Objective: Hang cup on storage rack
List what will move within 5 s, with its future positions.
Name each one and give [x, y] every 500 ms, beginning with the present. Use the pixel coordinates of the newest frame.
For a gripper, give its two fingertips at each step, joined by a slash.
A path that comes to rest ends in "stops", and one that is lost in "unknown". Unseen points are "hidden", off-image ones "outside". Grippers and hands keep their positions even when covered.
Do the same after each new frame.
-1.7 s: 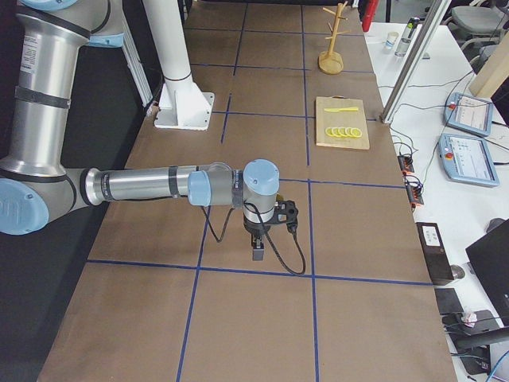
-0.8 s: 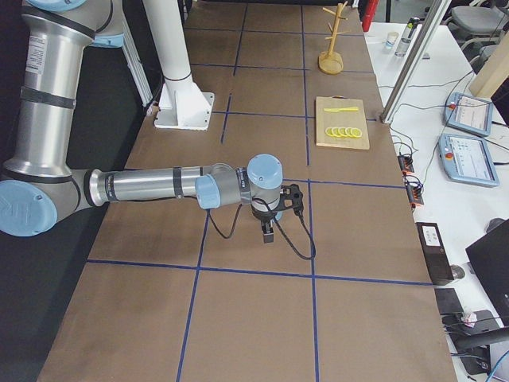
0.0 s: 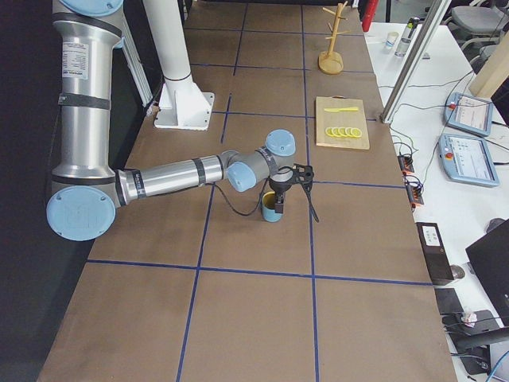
blue cup with yellow inside: [272, 207] [272, 207] [273, 207] [270, 206] [272, 195] [281, 170] [284, 137] [284, 103] [277, 105] [270, 106] [269, 106]
robot's right gripper: [282, 190]/[281, 211] [273, 200]/[272, 219] [268, 207]/[267, 222] [266, 212]/[266, 219] [271, 205]/[271, 205] [283, 167]/[283, 168] [284, 128]/[283, 129] [278, 108]/[278, 109] [272, 108]/[271, 108] [264, 109]/[263, 109] [269, 106]/[264, 109]

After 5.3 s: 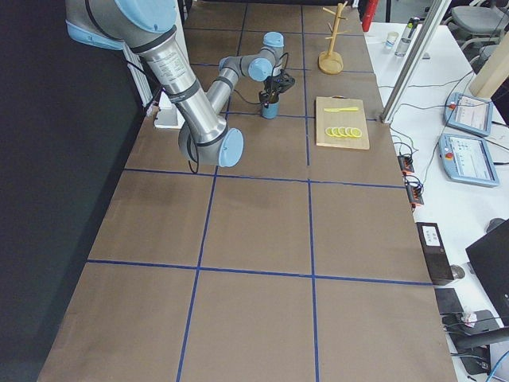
robot's left gripper: outside outside outside outside outside/[285, 4] [298, 26]/[289, 31] [289, 56]/[276, 58] [284, 74]/[269, 77] [273, 89]/[259, 92] [266, 97]/[251, 100] [262, 101]/[247, 105]
robot's right gripper: [279, 101]/[270, 109] [296, 119]/[290, 134] [296, 167]/[298, 186] [270, 216]/[275, 241] [251, 235]/[254, 262] stops

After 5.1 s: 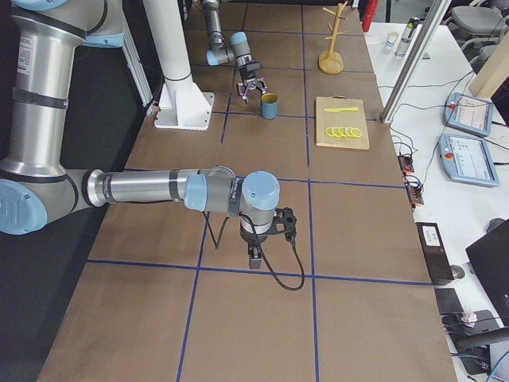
blue cup with yellow inside: [269, 106] [269, 106] [269, 106] [269, 106] [269, 106] [269, 107] [276, 101] [292, 89] [308, 77] [323, 58] [338, 38]
robot's left gripper: [261, 102]/[246, 106] [264, 103]/[249, 109] [267, 102]/[253, 108] [268, 102]/[255, 108] [267, 104]/[257, 109] [264, 107]/[261, 109] [267, 104]/[264, 105] [278, 97]/[277, 97] [295, 83]/[295, 82] [318, 58]/[320, 56] [334, 35]/[337, 32]

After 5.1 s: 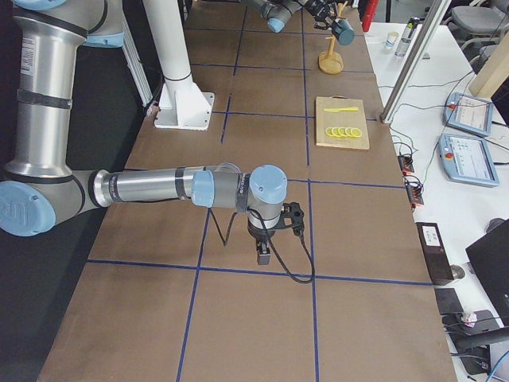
blue cup with yellow inside: [343, 32] [349, 23] [350, 19] [348, 18] [346, 17] [345, 20] [345, 23] stops
robot's left gripper: [337, 29]/[340, 26] [344, 19]/[347, 16] [342, 17]/[345, 14] [340, 17]/[342, 13] [338, 17]/[341, 13] [336, 18]/[339, 14] [335, 20]/[338, 16] [331, 24]/[339, 11] [326, 22]/[336, 7] [311, 24]/[322, 10] [310, 23]/[315, 15]

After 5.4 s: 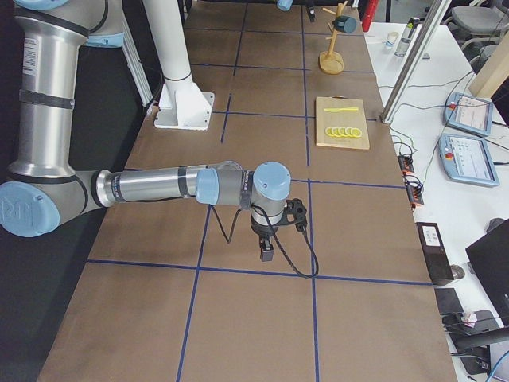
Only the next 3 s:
robot's left gripper: [310, 25]/[310, 23] [309, 22]/[306, 24] [314, 14]/[308, 22] outside/[305, 9] outside/[293, 1] outside outside

